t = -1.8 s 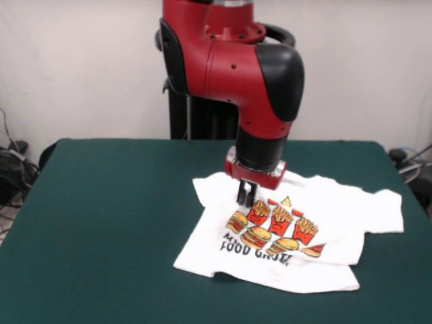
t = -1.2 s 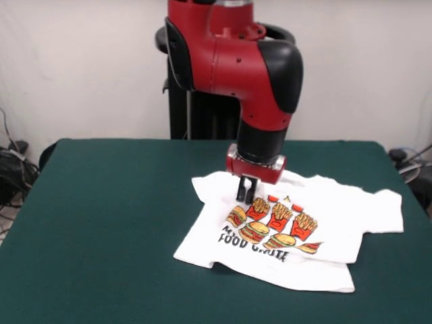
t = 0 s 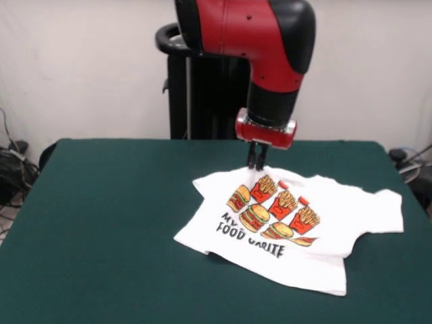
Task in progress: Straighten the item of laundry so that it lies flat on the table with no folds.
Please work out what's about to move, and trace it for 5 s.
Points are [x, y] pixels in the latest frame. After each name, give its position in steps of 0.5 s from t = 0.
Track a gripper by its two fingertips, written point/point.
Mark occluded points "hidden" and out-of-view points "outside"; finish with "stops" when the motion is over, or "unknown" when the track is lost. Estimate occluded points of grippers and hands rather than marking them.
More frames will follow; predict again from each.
white T-shirt with fast-food print: [284, 221] [283, 222] [283, 222] [283, 222] [279, 218] [269, 210] [259, 198] [259, 198] [259, 189] [261, 184] [261, 184]
gripper: [256, 168]/[256, 168] [256, 166]/[256, 166] [258, 175]/[258, 175] [256, 175]/[256, 175] [251, 174]/[251, 174] [225, 157]/[225, 157] [221, 149]/[221, 149] [224, 148]/[224, 148] [252, 136]/[252, 136] [265, 120]/[265, 120] [255, 117]/[255, 117]

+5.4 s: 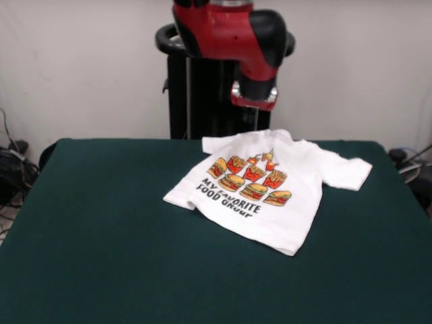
gripper: [250, 118]/[250, 118] [251, 123]/[251, 123] [260, 135]/[260, 135] [270, 138]/[270, 138] [281, 143]/[281, 143] [283, 137]/[283, 137] [270, 126]/[270, 126] [243, 132]/[243, 132] [225, 160]/[225, 160] [222, 186]/[222, 186] [252, 208]/[252, 208]

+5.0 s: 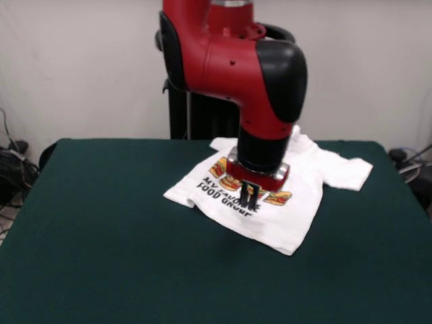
white T-shirt with fast-food print: [262, 184] [262, 184] [262, 184] [262, 184] [262, 185] [262, 185] [263, 186] [263, 186] [263, 188] [266, 195] [275, 218]
gripper: [244, 204]/[244, 204] [273, 212]/[273, 212] [270, 220]/[270, 220] [270, 221]/[270, 221] [271, 221]/[271, 221] [272, 222]/[272, 222] [273, 223]/[273, 223] [274, 224]/[274, 224] [275, 226]/[275, 226] [280, 233]/[280, 233] [293, 269]/[293, 269]

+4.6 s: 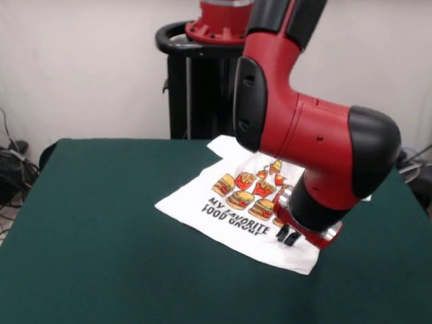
white T-shirt with fast-food print: [267, 198] [278, 226] [279, 229] stops
gripper: [283, 240]/[283, 240] [302, 291]/[302, 291] [292, 259]/[292, 259] [246, 197]/[246, 197] [228, 176]/[228, 176] [247, 162]/[247, 162] [267, 137]/[267, 137] [296, 163]/[296, 163] [310, 188]/[310, 188] [319, 208]/[319, 208] [328, 216]/[328, 216]

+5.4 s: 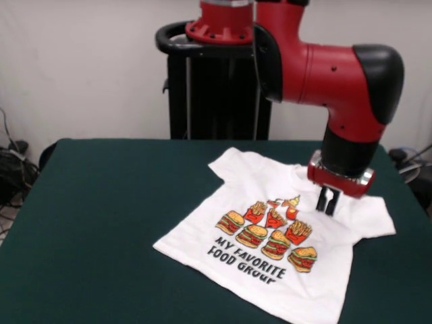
white T-shirt with fast-food print: [280, 229] [280, 229] [280, 229] [280, 229] [280, 229] [280, 229] [280, 229] [281, 229] [289, 227] [297, 225] [302, 222]
gripper: [326, 214]/[326, 214] [323, 212]/[323, 212] [332, 212]/[332, 212] [352, 221]/[352, 221] [365, 223]/[365, 223] [362, 218]/[362, 218] [362, 219]/[362, 219] [364, 218]/[364, 218] [383, 213]/[383, 213] [395, 208]/[395, 208] [394, 203]/[394, 203]

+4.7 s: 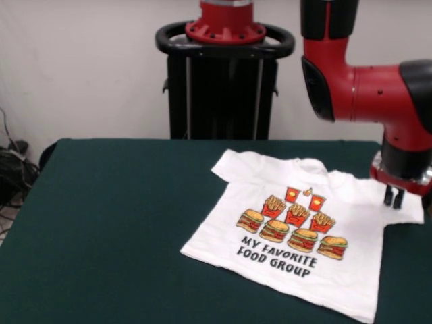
white T-shirt with fast-food print: [300, 225] [304, 220] [310, 216] [312, 215] stops
gripper: [396, 207]/[396, 207] [390, 196]/[390, 196] [390, 186]/[390, 186] [393, 188]/[393, 188] [394, 188]/[394, 188] [396, 187]/[396, 187] [425, 168]/[425, 168] outside [379, 147]/[379, 147] [312, 159]/[312, 159] [227, 149]/[227, 149]

